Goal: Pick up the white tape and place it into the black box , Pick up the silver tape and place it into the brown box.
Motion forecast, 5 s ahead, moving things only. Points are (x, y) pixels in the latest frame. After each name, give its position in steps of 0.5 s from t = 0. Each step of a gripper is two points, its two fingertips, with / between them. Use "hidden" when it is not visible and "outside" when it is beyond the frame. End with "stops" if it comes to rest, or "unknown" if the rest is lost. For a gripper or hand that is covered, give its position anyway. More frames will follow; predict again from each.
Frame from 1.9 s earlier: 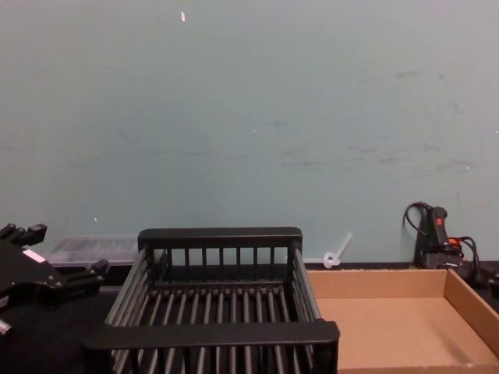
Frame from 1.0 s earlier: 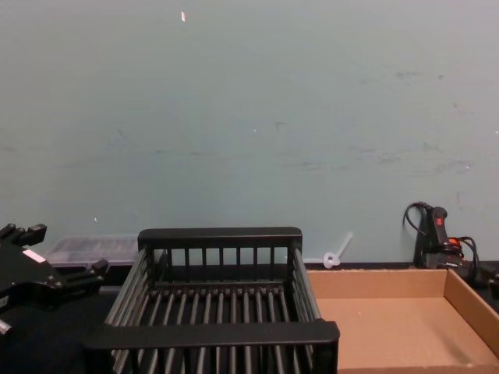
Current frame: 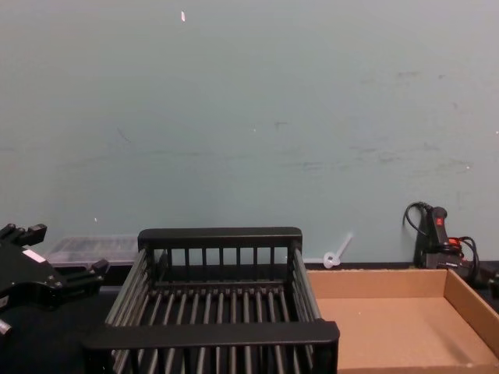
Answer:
robot's right gripper: (484, 263)/outside (484, 263)/outside (487, 254)/outside (492, 259)/outside (495, 264)/outside (497, 288)/outside outside (494, 370)/outside outside outside outside

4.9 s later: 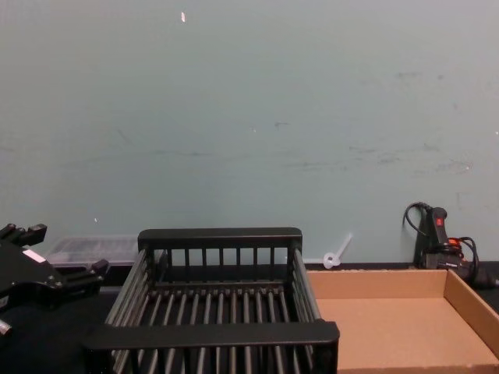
white tape roll: hidden hidden hidden hidden hidden hidden hidden hidden (471, 372) (475, 358) (453, 326)
robot's right gripper: outside outside outside outside outside outside outside outside outside outside (479, 295)/(485, 292)

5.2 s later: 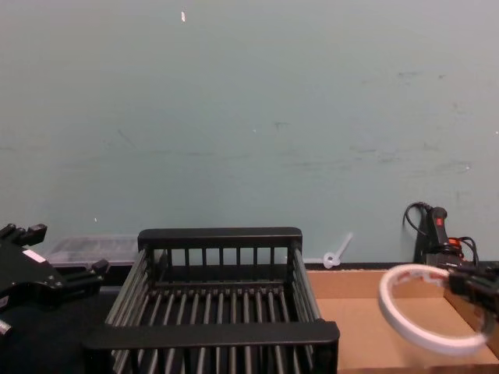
white tape roll: (437, 309) (371, 273) (317, 259) (273, 259) (265, 259) (246, 338) (257, 337) stops
robot's right gripper: (453, 275)/(458, 272) (387, 239)/(392, 236) (333, 227)/(338, 224) (290, 227)/(295, 224) (283, 228)/(287, 225) (279, 229)/(289, 223) (267, 235)/(297, 218) (262, 239)/(304, 215) (266, 230)/(308, 207) (295, 228)/(338, 204) (344, 259)/(389, 231)

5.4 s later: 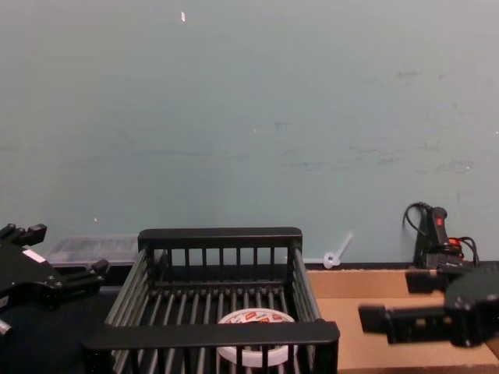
robot's right gripper: (360, 304)/(405, 276) (369, 372)/(414, 340) outside outside outside outside outside outside outside outside outside

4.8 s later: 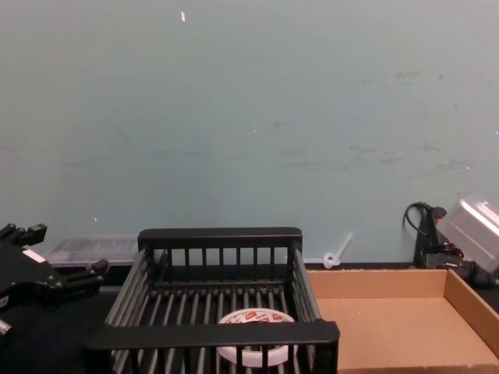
silver tape roll: hidden hidden hidden (388, 372) (431, 348) (432, 325) (419, 303) (411, 304) (410, 323) (409, 339) (409, 339)
robot's right gripper: outside outside outside outside (439, 323)/(447, 317) (439, 283)/(446, 278) (421, 280)/(429, 276) (413, 281)/(420, 277) (412, 281)/(421, 276) (400, 287)/(428, 272) (395, 290)/(434, 269)

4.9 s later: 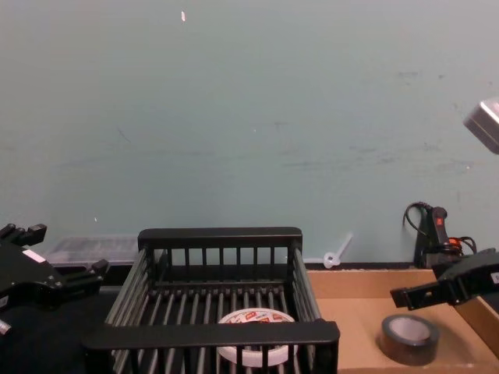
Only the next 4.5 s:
robot's right gripper: (395, 290)/(434, 268) (394, 290)/(434, 268) (405, 262)/(453, 241) (438, 284)/(497, 263) (445, 288)/outside stops

